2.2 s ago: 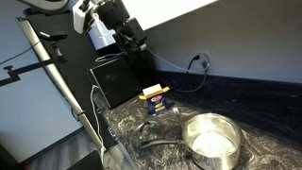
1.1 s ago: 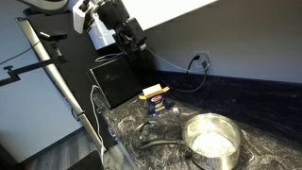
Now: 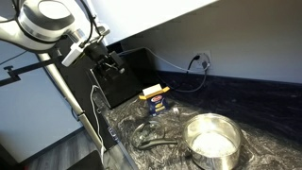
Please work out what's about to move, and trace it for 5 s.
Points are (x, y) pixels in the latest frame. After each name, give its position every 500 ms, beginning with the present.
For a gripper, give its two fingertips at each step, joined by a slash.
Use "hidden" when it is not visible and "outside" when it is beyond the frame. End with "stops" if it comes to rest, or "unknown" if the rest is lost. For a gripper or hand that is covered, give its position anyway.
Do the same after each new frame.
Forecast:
gripper: (126, 77)/(114, 83) (129, 82)/(117, 93) (132, 84)/(121, 100) (135, 82)/(124, 99) (136, 81)/(129, 98) (137, 84)/(131, 100) (137, 85)/(133, 98) (134, 90)/(135, 99) (134, 95)/(137, 104) (136, 97)/(138, 106) (138, 99)/(140, 108)

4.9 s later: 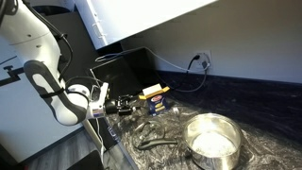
gripper: (138, 99)/(140, 107) (138, 100)/(140, 108) (138, 100)/(140, 108) (138, 101)/(140, 109) (139, 104)/(142, 111) (143, 106)/(147, 114) (145, 107)/(149, 115) (147, 106)/(150, 115) (148, 109)/(150, 118) (148, 106)/(150, 114) (151, 105)/(154, 112)

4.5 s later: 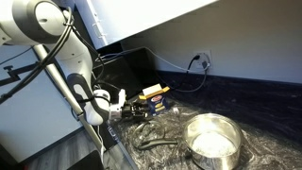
blue Barilla pasta box: (156, 101) (156, 101) (156, 101) (156, 102) (153, 104) (147, 99) (148, 97) (156, 103) (163, 115) (165, 117) (168, 120)
gripper: (148, 106)/(151, 114) (151, 105)/(155, 112) (154, 106)/(157, 111) (156, 106)/(157, 110) (153, 110)/(153, 113) (147, 106)/(147, 110) (147, 103)/(146, 108) (156, 111)/(155, 117) (162, 121)/(159, 128) (160, 124)/(158, 132) (160, 127)/(157, 135)

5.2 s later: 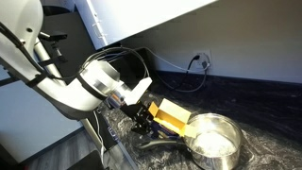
blue Barilla pasta box: (169, 121) (168, 120) (168, 118) (171, 114) (176, 111) (178, 110) (180, 111) (183, 114) stops
yellow orzo pasta: (167, 125) (168, 124) (170, 121) (174, 117) (181, 115) (186, 115) (190, 118) (194, 122) (202, 130) (211, 141) (214, 144)
gripper: (160, 127)/(157, 135) (157, 124)/(154, 132) (157, 118)/(153, 125) (160, 113)/(156, 120) (164, 109)/(161, 117) (165, 106)/(162, 113) (167, 107)/(163, 115) (169, 110)/(166, 117) stops

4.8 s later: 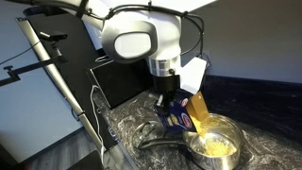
blue Barilla pasta box: (184, 113) (185, 113) (185, 112) (183, 112) (182, 110) (182, 107) (181, 106) (180, 105) (184, 105) (187, 104) (186, 97)
gripper: (171, 108)/(167, 116) (172, 107)/(168, 115) (172, 106)/(168, 114) (171, 106)/(167, 115) (170, 103)/(166, 111) (171, 99)/(167, 108) (170, 100)/(166, 108) (168, 101)/(165, 109) (172, 104)/(169, 112) (174, 106)/(171, 114) (172, 100)/(170, 109)

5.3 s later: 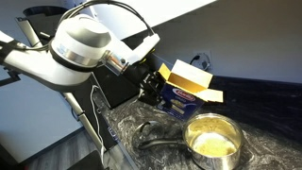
blue Barilla pasta box: (184, 93) (179, 88) (168, 87) (158, 86) (153, 88) (152, 91) (147, 87) (149, 92) (152, 96) (152, 97) (153, 98)
gripper: (173, 97)/(170, 105) (171, 95)/(169, 103) (162, 90)/(161, 95) (156, 93)/(156, 97) (151, 96)/(153, 100) (151, 100)/(153, 104) (145, 93)/(147, 96) (148, 97)/(150, 99) (151, 103)/(153, 105) (152, 105)/(154, 107) (151, 103)/(155, 107)

